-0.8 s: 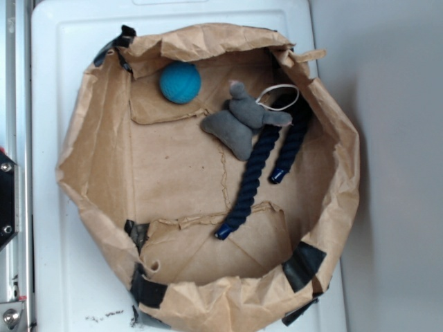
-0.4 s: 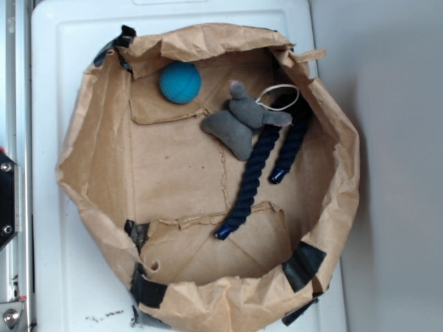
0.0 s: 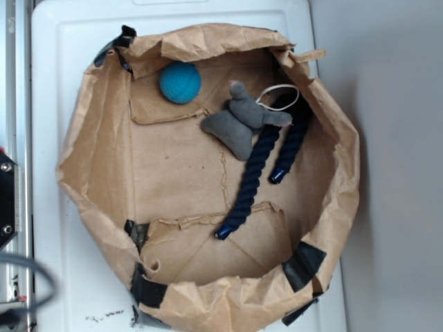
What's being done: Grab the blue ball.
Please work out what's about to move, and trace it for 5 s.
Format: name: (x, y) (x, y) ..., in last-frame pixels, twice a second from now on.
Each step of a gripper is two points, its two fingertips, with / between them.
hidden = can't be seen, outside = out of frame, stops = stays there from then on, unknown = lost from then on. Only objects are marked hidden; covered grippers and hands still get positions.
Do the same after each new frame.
black robot gripper: outside (190, 271)/(152, 273) (128, 218)/(93, 218) (200, 206)/(163, 206) (271, 193)/(232, 193) (322, 177)/(280, 177) (287, 147)/(246, 147) (269, 129)/(224, 129) (261, 119)/(211, 119) (253, 111)/(196, 111) (256, 105)/(194, 107)

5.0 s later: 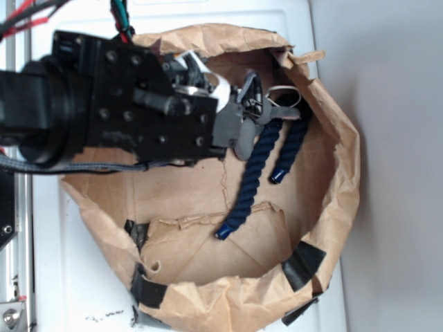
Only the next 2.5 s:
gray plush toy: (247, 119) (251, 110) (251, 105) (256, 123) (250, 132) (242, 136)
black robot gripper: (256, 105)/(194, 107) (259, 92)/(197, 99) (260, 86)/(200, 95) (248, 101)/(201, 106) (221, 140)/(186, 138) (199, 173)/(170, 165)

